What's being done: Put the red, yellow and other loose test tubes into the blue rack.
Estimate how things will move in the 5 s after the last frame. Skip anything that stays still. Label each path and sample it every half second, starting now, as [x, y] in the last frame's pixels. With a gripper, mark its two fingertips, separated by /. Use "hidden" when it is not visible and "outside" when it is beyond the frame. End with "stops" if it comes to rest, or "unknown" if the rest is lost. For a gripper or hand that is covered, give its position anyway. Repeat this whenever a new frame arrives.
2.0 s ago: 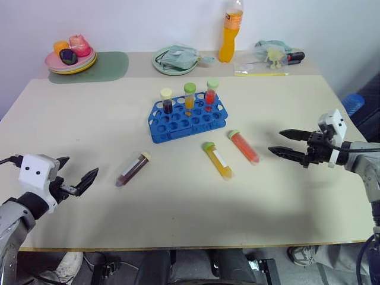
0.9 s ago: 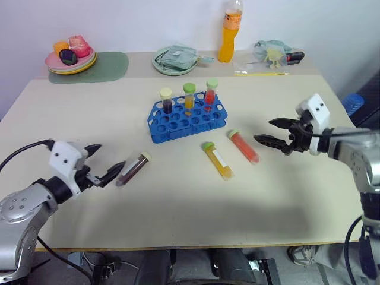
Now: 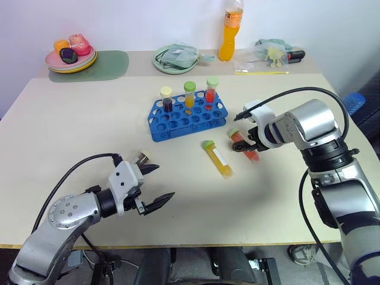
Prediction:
red test tube with green cap: [244, 147] [234, 118] [216, 84] [211, 95] [216, 96] [217, 100] [218, 105] stops
yellow test tube with green cap: [218, 160] [216, 159] [216, 159] [216, 159] [216, 159] [216, 159] [216, 159] [216, 159] [216, 159] [216, 159] [210, 137]
left gripper: [160, 166]/[175, 192] [154, 164]/[170, 189] [151, 148]/[172, 169] [149, 137]/[173, 156] [149, 137]/[173, 155] [148, 139]/[172, 158] [148, 142]/[171, 160] [134, 145]/[158, 163] [145, 156]/[161, 181] [150, 169]/[165, 195] [147, 162]/[165, 185]
right gripper: [233, 148]/[246, 144] [229, 121]/[239, 116] [210, 84]/[224, 83] [206, 94]/[218, 93] [211, 95]/[222, 93] [209, 97]/[225, 93] [206, 98]/[228, 93] [234, 92]/[256, 83] [208, 154]/[224, 140] [207, 156]/[220, 151] [203, 134]/[215, 131]

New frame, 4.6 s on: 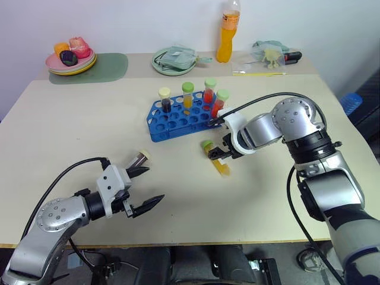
yellow test tube with green cap: [216, 159] [209, 132] [202, 105] [193, 99] [194, 103] [190, 104] [189, 106] [191, 113] [191, 113] [192, 113] [194, 113]
left gripper: [150, 169]/[165, 195] [147, 160]/[165, 183] [144, 151]/[166, 171] [140, 141]/[164, 158] [140, 140]/[164, 156] [140, 140]/[164, 157] [136, 136]/[161, 152] [120, 133]/[143, 144] [131, 157]/[138, 160] [130, 159]/[137, 163] [129, 161]/[137, 165]
right gripper: [208, 156]/[220, 152] [202, 129]/[214, 125] [196, 101]/[208, 99] [187, 96]/[200, 93] [188, 100]/[201, 97] [184, 101]/[197, 98] [184, 102]/[199, 95] [193, 115]/[209, 96] [203, 179]/[197, 147] [200, 173]/[200, 143] [198, 167]/[202, 140]

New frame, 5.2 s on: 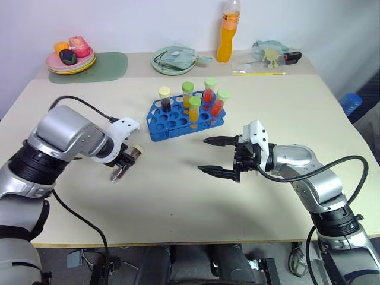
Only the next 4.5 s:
dark test tube with cream cap: [128, 163] [146, 142] [164, 120] [175, 108] [173, 108] [173, 109] [175, 110] [175, 110] [174, 115] [173, 118]
left gripper: [126, 158]/[134, 163] [142, 135]/[152, 139] [158, 112]/[170, 115] [169, 100]/[182, 102] [168, 100]/[181, 103] [168, 101]/[181, 104] [169, 103]/[182, 105] [169, 102]/[182, 104] [164, 101]/[185, 107] [157, 101]/[180, 109]
right gripper: [198, 167]/[203, 141] [203, 155]/[213, 135] [209, 144]/[224, 130] [212, 138]/[229, 128] [210, 143]/[227, 131] [209, 146]/[225, 134] [208, 148]/[224, 135] stops

